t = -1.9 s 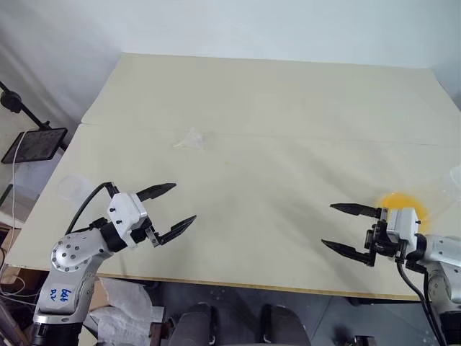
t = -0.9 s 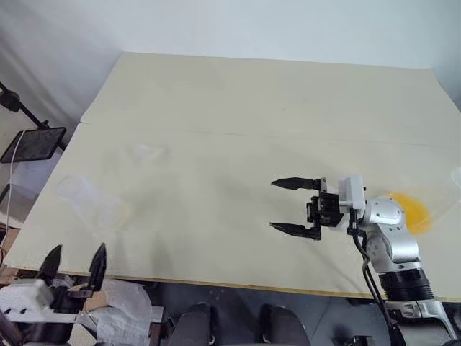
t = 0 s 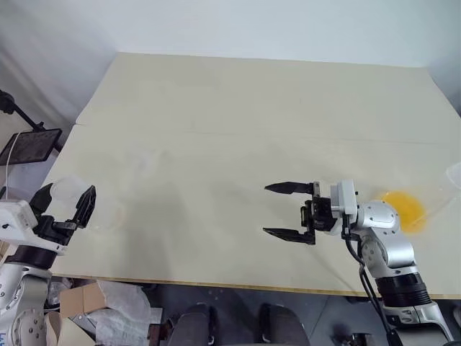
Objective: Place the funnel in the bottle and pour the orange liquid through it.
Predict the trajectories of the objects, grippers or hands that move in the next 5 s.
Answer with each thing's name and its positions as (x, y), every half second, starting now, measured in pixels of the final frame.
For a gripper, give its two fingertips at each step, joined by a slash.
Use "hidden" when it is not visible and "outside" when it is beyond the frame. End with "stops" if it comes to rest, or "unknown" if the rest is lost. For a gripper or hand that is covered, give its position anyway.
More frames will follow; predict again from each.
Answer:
small translucent plastic flask: (91, 205) (87, 203) (177, 173) (258, 169) (279, 171) (276, 170) stops
clear plastic funnel: (148, 159) (155, 162) (155, 162) (155, 162) (155, 162) (147, 158) (141, 155) (151, 159) (149, 160) (151, 159) (163, 151)
left gripper: (53, 183)/(94, 185) (62, 183)/(94, 182) (168, 149)/(191, 163) (265, 144)/(277, 164) (295, 150)/(302, 181) (253, 147)/(261, 179) (150, 150)/(175, 176) (91, 207)/(125, 218) (108, 174)/(139, 181) (133, 155)/(150, 160) (150, 148)/(155, 150)
right gripper: (264, 187)/(263, 229) (264, 186)/(261, 227) (326, 194)/(307, 226) (363, 212)/(333, 237) (363, 210)/(330, 233) (344, 195)/(315, 220) (305, 178)/(288, 212) (284, 180)/(275, 218) (281, 180)/(273, 219) (282, 178)/(271, 215) (294, 177)/(278, 213)

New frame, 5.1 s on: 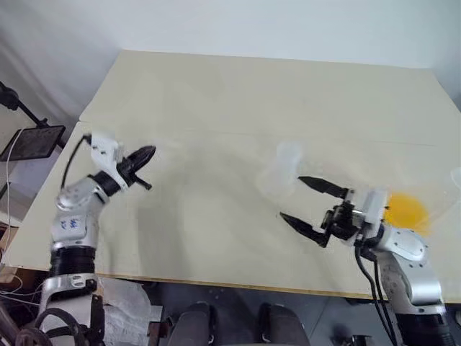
clear plastic funnel: (166, 149) (259, 76) (285, 136) (286, 141) stops
large clear conical flask: (423, 197) (423, 197) (423, 197) (423, 197) (423, 197) (418, 194) (419, 191) (422, 187) (424, 184) (397, 173) (358, 156)
left gripper: (153, 146)/(156, 149) (241, 84)/(242, 88) (272, 136)/(272, 139) (292, 113)/(285, 148) (197, 143)/(210, 171) (187, 164)/(203, 193) (193, 169)/(208, 199) (195, 169)/(211, 200) (197, 169)/(213, 200) (198, 167)/(214, 199) (200, 166)/(218, 196)
right gripper: (297, 177)/(279, 213) (375, 179)/(341, 197) (373, 185)/(339, 200) (372, 182)/(336, 197) (434, 194)/(390, 201) (458, 208)/(428, 210) (460, 192)/(432, 192) (460, 173)/(431, 171) (460, 157)/(431, 154) (429, 148)/(397, 146) (383, 131)/(349, 135)

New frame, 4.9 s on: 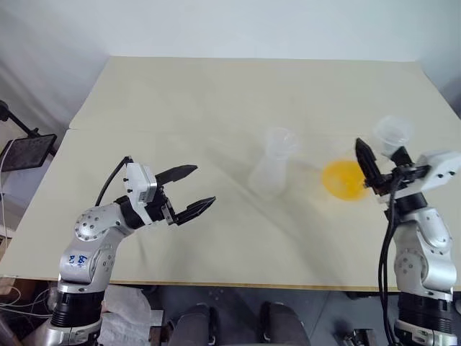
large clear conical flask: (363, 161) (336, 135) (339, 132) (344, 127) (344, 117) (346, 106) (345, 99) (346, 98) (346, 97) (349, 94) (352, 89)
left gripper: (198, 167)/(216, 197) (205, 161)/(226, 192) (212, 156)/(234, 186) (220, 155)/(241, 186) (225, 152)/(247, 183) (228, 153)/(250, 182) (230, 152)/(252, 181) (231, 150)/(254, 180) (231, 150)/(254, 179) (233, 149)/(256, 178) (235, 148)/(259, 176)
right gripper: (391, 138)/(358, 138) (353, 103)/(315, 122) (335, 98)/(306, 128) (323, 105)/(305, 138) (314, 103)/(303, 140) (312, 96)/(306, 134) (309, 95)/(306, 133) (308, 95)/(308, 132) (308, 96)/(308, 132) (309, 94)/(310, 130) (311, 90)/(313, 128)

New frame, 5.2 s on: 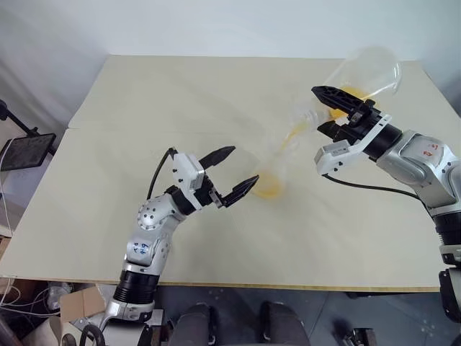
large clear conical flask: (354, 87) (354, 86) (355, 84) (356, 81) (359, 79) (358, 79) (359, 79) (359, 79) (358, 79) (354, 96) (357, 112)
right gripper: (312, 89)/(314, 128) (311, 88)/(314, 127) (312, 88)/(315, 126) (311, 85)/(316, 124) (313, 85)/(317, 123) (312, 86)/(317, 125) (313, 87)/(318, 125) (313, 88)/(318, 126) (313, 89)/(318, 126) (321, 90)/(315, 129) (351, 88)/(325, 121)

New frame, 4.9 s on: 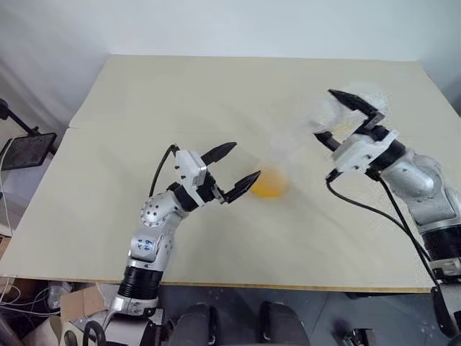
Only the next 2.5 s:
large clear conical flask: (351, 110) (381, 128) (403, 150) (408, 159) (407, 162) (406, 164)
left gripper: (236, 143)/(261, 171) (240, 142)/(263, 171) (241, 142)/(264, 171) (238, 145)/(261, 174) (232, 152)/(254, 180) (225, 159)/(246, 187)
right gripper: (328, 90)/(312, 131) (408, 97)/(369, 107) (435, 124)/(402, 122) (448, 129)/(419, 127) (457, 123)/(439, 120) (460, 115)/(431, 114)

